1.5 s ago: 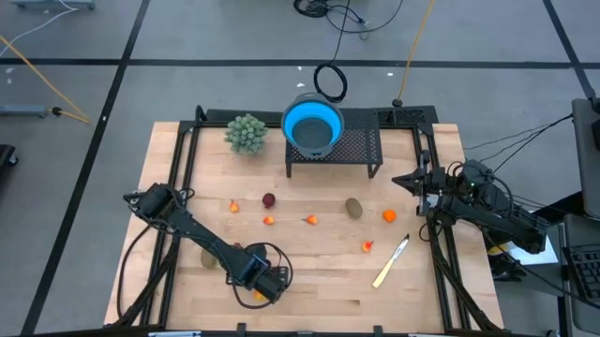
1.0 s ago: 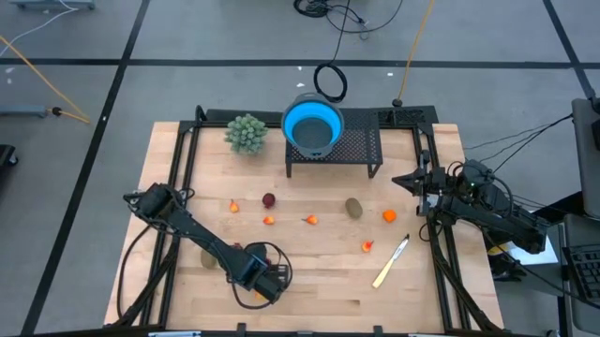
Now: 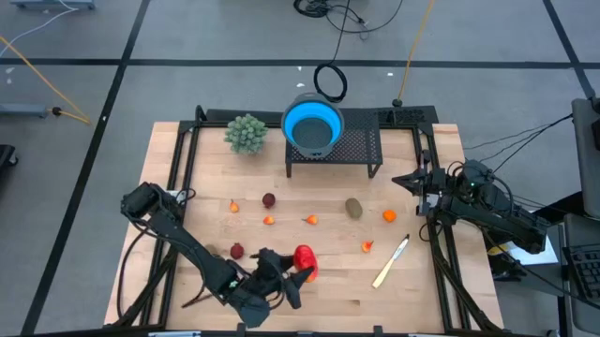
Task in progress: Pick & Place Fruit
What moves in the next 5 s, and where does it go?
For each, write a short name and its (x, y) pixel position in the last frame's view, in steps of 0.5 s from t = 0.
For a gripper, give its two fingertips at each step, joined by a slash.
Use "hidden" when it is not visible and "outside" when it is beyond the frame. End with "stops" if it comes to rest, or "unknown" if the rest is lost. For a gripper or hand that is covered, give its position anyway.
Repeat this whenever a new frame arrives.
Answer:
red-orange mango: (306, 264) (316, 270) (326, 277) (331, 252) (327, 197) (322, 141) (314, 112) (312, 105) (311, 105) (308, 114) (308, 121)
robot's left gripper: (305, 257)/(314, 268) (321, 261)/(327, 276) (334, 270)/(330, 290) (338, 246)/(340, 262) (327, 185)/(336, 198) (322, 132)/(330, 142) (308, 103)/(318, 112) (307, 101)/(316, 110) (309, 104)/(318, 112) (303, 113)/(312, 121) (306, 120)/(315, 128)
robot's right gripper: (393, 179)/(393, 179) (393, 180)/(393, 180) (393, 180)/(393, 180) (393, 180)/(393, 180) (393, 180)/(393, 180) (393, 175)/(393, 175) (393, 172)/(393, 172) (388, 166)/(388, 166) stops

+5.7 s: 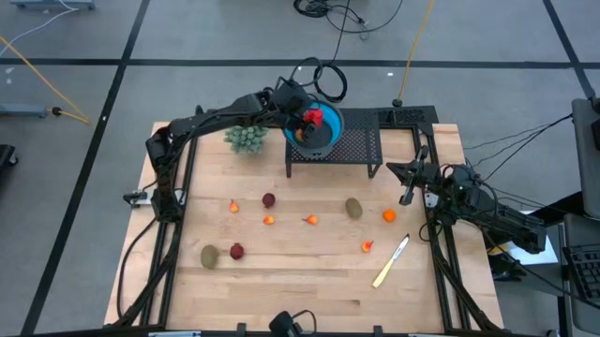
robot's left gripper: (305, 118)/(316, 128) (301, 108)/(313, 119) (289, 108)/(300, 118) (289, 147)/(294, 151) (285, 184)/(285, 184) (254, 217)/(254, 217) (239, 242)/(239, 242) (222, 238)/(222, 238) (204, 249)/(207, 249) (195, 250)/(211, 249) (196, 257)/(218, 256)

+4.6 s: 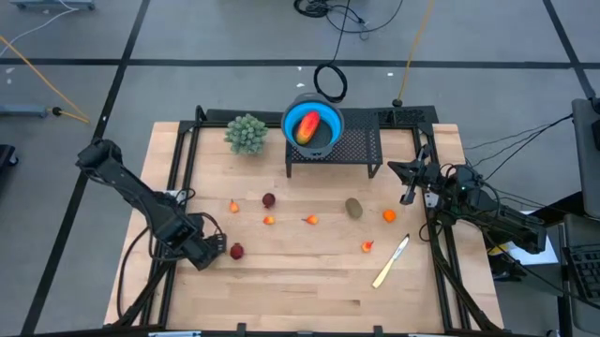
brown kiwi: hidden hidden hidden hidden hidden hidden (241, 222) (235, 223) (226, 226) (228, 197) (236, 178)
robot's left gripper: (194, 254)/(213, 252) (196, 258)/(218, 256) (196, 258)/(218, 256) (199, 257)/(214, 255) (201, 258)/(212, 258) (219, 248)/(227, 247) (244, 224)/(247, 228) (241, 213)/(238, 225) (230, 219)/(222, 238) (237, 188)/(230, 197) (240, 167)/(235, 168)

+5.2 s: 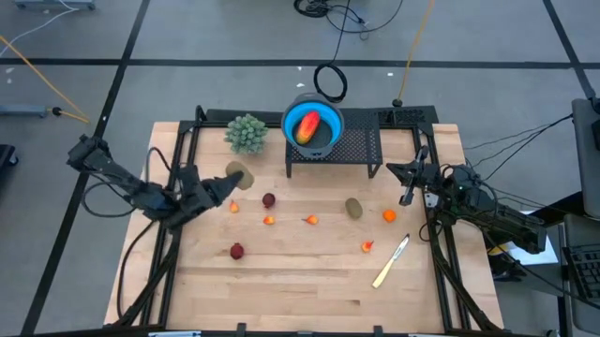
brown kiwi: (240, 176) (272, 175) (291, 152) (303, 125) (309, 117) (314, 121) (319, 124) (320, 128) (322, 132) stops
robot's left gripper: (245, 171)/(243, 172) (275, 171)/(277, 173) (293, 150)/(302, 156) (305, 117)/(314, 125) (302, 108)/(311, 116) (318, 117)/(327, 126) (320, 122)/(328, 130) (319, 124)/(326, 133) (316, 123)/(325, 135) (309, 112)/(320, 126) (297, 149)/(304, 158)

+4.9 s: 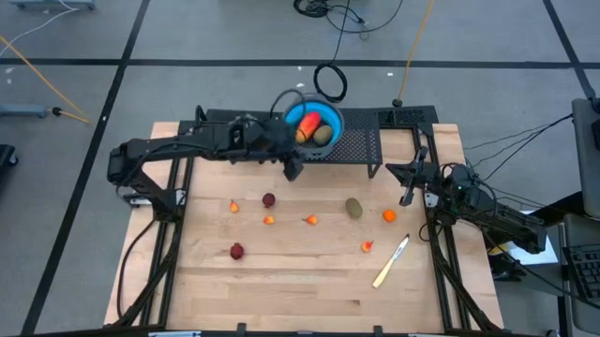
robot's left gripper: (296, 143)/(304, 154) (301, 173)/(303, 175) (297, 184)/(298, 184) (273, 183)/(273, 184) (256, 185)/(256, 185) (248, 189)/(248, 189) (247, 191)/(247, 191) (247, 185)/(247, 185) stops
robot's right gripper: (386, 165)/(386, 165) (384, 173)/(384, 173) (385, 178)/(385, 178) (373, 188)/(373, 188) (357, 189)/(357, 189) (347, 198)/(347, 198) (347, 212)/(347, 212) (353, 207)/(354, 206) (351, 208)/(358, 200) (351, 207)/(361, 196) (347, 206)/(356, 195)

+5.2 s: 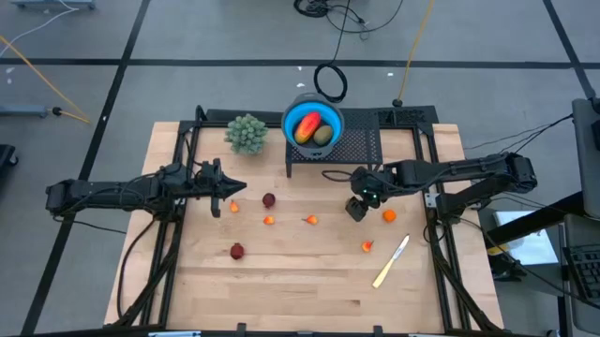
brown kiwi: (353, 208) (353, 208) (353, 208) (353, 208) hidden hidden hidden hidden (335, 210) (328, 203) (338, 200)
robot's right gripper: (351, 206)/(360, 196) (357, 206)/(369, 198) (352, 206)/(364, 199) (349, 209)/(360, 202) (346, 212)/(357, 205) (346, 213)/(357, 205) (347, 213)/(357, 205) (348, 212)/(356, 206) (328, 219)/(332, 213) (327, 211)/(323, 201) (337, 208)/(333, 192)

